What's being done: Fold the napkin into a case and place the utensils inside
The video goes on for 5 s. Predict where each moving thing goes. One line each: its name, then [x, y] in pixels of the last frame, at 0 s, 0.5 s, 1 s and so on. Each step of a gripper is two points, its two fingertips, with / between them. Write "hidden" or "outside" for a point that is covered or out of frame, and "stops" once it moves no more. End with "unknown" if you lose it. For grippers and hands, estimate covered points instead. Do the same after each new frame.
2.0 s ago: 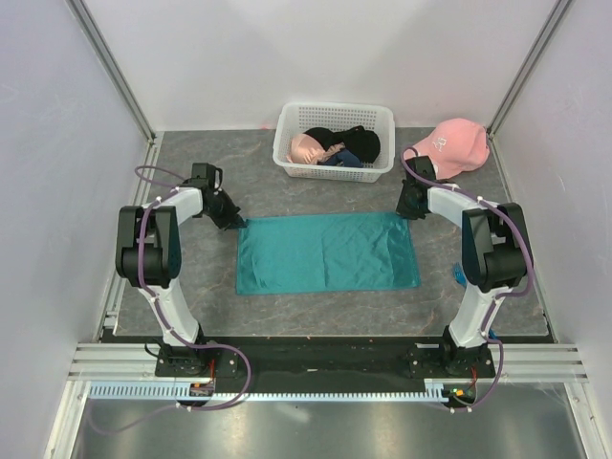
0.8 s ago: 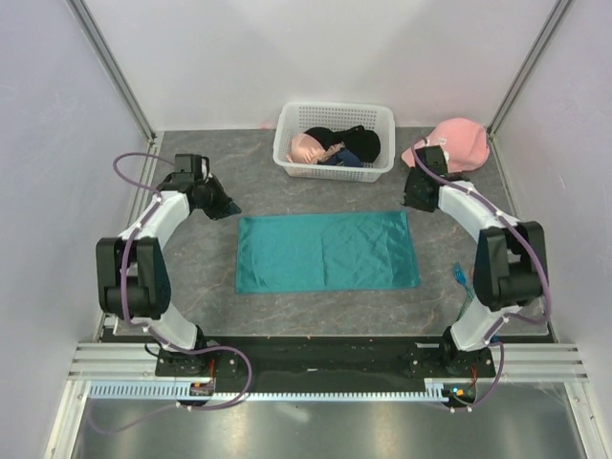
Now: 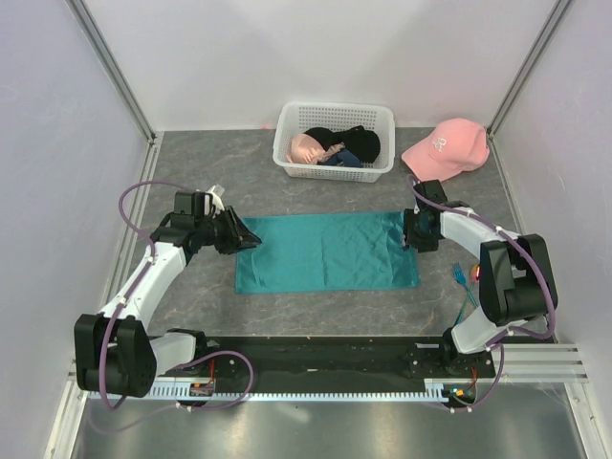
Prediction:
teal napkin: [326, 253] [326, 253] [327, 252] [327, 252] [329, 252] [330, 251] [322, 253] [314, 254] [305, 256] [301, 257] [299, 257]
robot's left gripper: [256, 243]/[259, 241] [254, 244]/[262, 239] [254, 245]/[263, 239] [278, 254]/[286, 250] [321, 249]/[324, 248] [329, 252]/[331, 251] [339, 253]/[340, 253] [304, 250]/[305, 249] [268, 263]/[268, 263] [261, 277]/[261, 277] [259, 277]/[259, 277]
robot's right gripper: [405, 248]/[418, 250] [406, 251]/[415, 252] [407, 250]/[407, 250] [409, 246]/[409, 246] [413, 241]/[413, 241] [404, 230]/[404, 230] [372, 221]/[372, 221] [351, 218]/[351, 218] [309, 226]/[309, 226] [287, 234]/[287, 234] [276, 242]/[276, 242]

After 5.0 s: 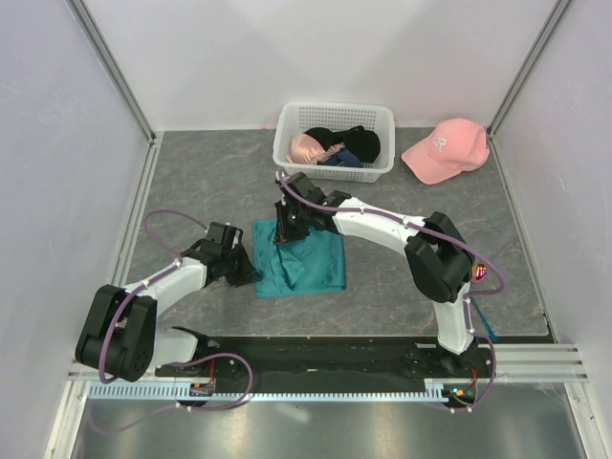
robot's left gripper: [259, 277]/[259, 277] [259, 278]/[259, 278] [259, 278]/[259, 278] [259, 279]/[259, 279] [242, 263]/[244, 260] [269, 260]/[271, 259] [306, 260]/[306, 260] [290, 268]/[290, 268] [259, 265]/[259, 265] [292, 235]/[292, 235] [273, 231]/[273, 231]
robot's right gripper: [276, 242]/[276, 242] [270, 248]/[270, 248] [266, 253]/[266, 253] [263, 255]/[263, 255] [255, 257]/[266, 256] [294, 235]/[298, 235] [322, 259]/[322, 259] stops

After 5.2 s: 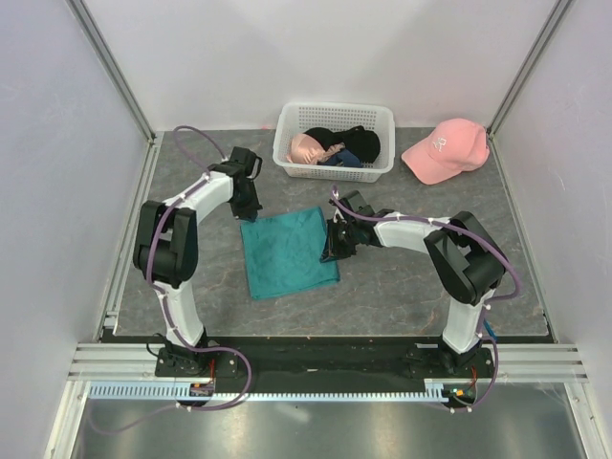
teal napkin: [289, 253] [289, 253] [293, 253] [293, 253] [293, 254] [293, 254] [294, 255] [313, 258] [326, 273] [323, 271] [316, 263]
robot's left gripper: [255, 220]/[255, 220] [259, 221]/[259, 221] [261, 232]/[261, 232] [257, 223]/[257, 223] [249, 227]/[249, 227] [248, 220]/[248, 220] [252, 240]/[252, 240] [285, 284]/[285, 284] [308, 292]/[309, 292] [302, 288]/[302, 288] [307, 296]/[308, 296]
robot's right gripper: [322, 259]/[322, 259] [317, 258]/[317, 258] [336, 276]/[336, 276] [336, 270]/[336, 270] [340, 272]/[340, 272] [320, 237]/[320, 237] [331, 262]/[331, 262] [335, 230]/[335, 230] [344, 240]/[345, 240] [341, 257]/[341, 257] [344, 245]/[351, 243]

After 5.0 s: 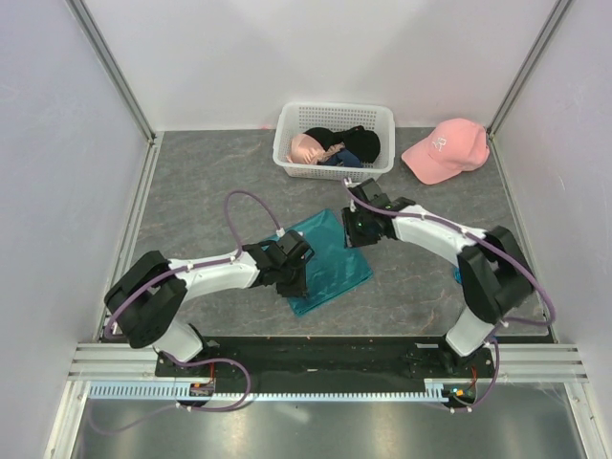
robot's left gripper: [307, 296]/[308, 296] [309, 290]/[310, 290] [309, 290]/[310, 290] [309, 290]/[311, 290] [308, 290]/[311, 290] [308, 289]/[311, 289] [300, 302]/[300, 301] [299, 302]/[299, 302] [255, 266]/[256, 265] [241, 260]/[243, 259] [242, 261]/[244, 259]
robot's right gripper: [347, 246]/[355, 244] [370, 264]/[374, 264] [369, 269]/[370, 269] [368, 267]/[368, 267] [366, 270]/[366, 270] [365, 269]/[365, 269] [342, 263]/[342, 263] [295, 251]/[295, 251] [279, 251]/[279, 251] [271, 247]/[271, 247] [270, 247]/[270, 247]

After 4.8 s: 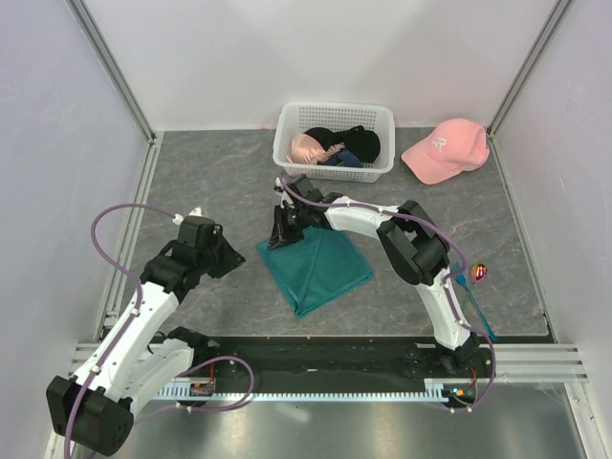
robot's left gripper: [241, 260]/[243, 259] [243, 262]/[245, 260] [248, 261]/[250, 260] [272, 252]/[272, 252] [276, 253]/[276, 253] [276, 252]/[276, 252] stops
robot's right gripper: [270, 248]/[270, 248] [268, 244]/[268, 244] [265, 244]/[273, 244] [305, 224]/[305, 224] [318, 221]/[318, 221] [319, 223]/[325, 222] [296, 269]/[299, 269] [296, 291]/[296, 291] [299, 303]/[299, 303] [295, 306]/[295, 306] [299, 309]/[299, 309]

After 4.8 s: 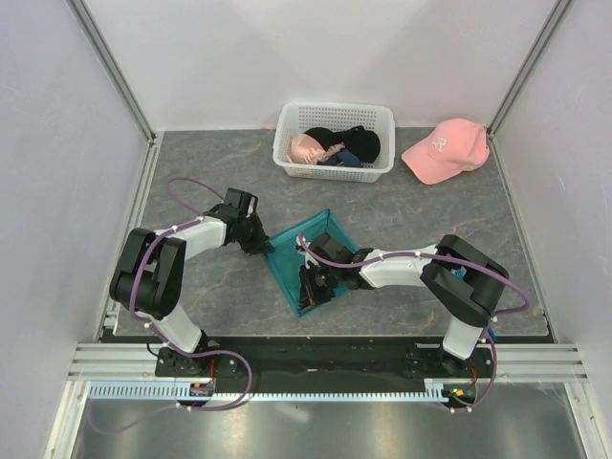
robot's left gripper: [273, 249]/[273, 249] [272, 249]/[272, 249] [266, 244]/[271, 241] [257, 246]/[268, 239] [257, 256]/[268, 250] [259, 258]/[269, 252] [264, 253]/[269, 250] [266, 251]/[266, 251] [266, 251]/[266, 251] [264, 253]/[264, 253] [259, 251]/[259, 251]
robot's right gripper: [299, 310]/[299, 310] [297, 304]/[297, 304] [299, 305]/[299, 305] [294, 247]/[305, 243] [314, 257]/[327, 251] [301, 258]/[308, 254] [292, 271]/[298, 267] [286, 299]/[295, 291] [291, 308]/[300, 300] [292, 307]/[296, 302] [290, 307]/[290, 307]

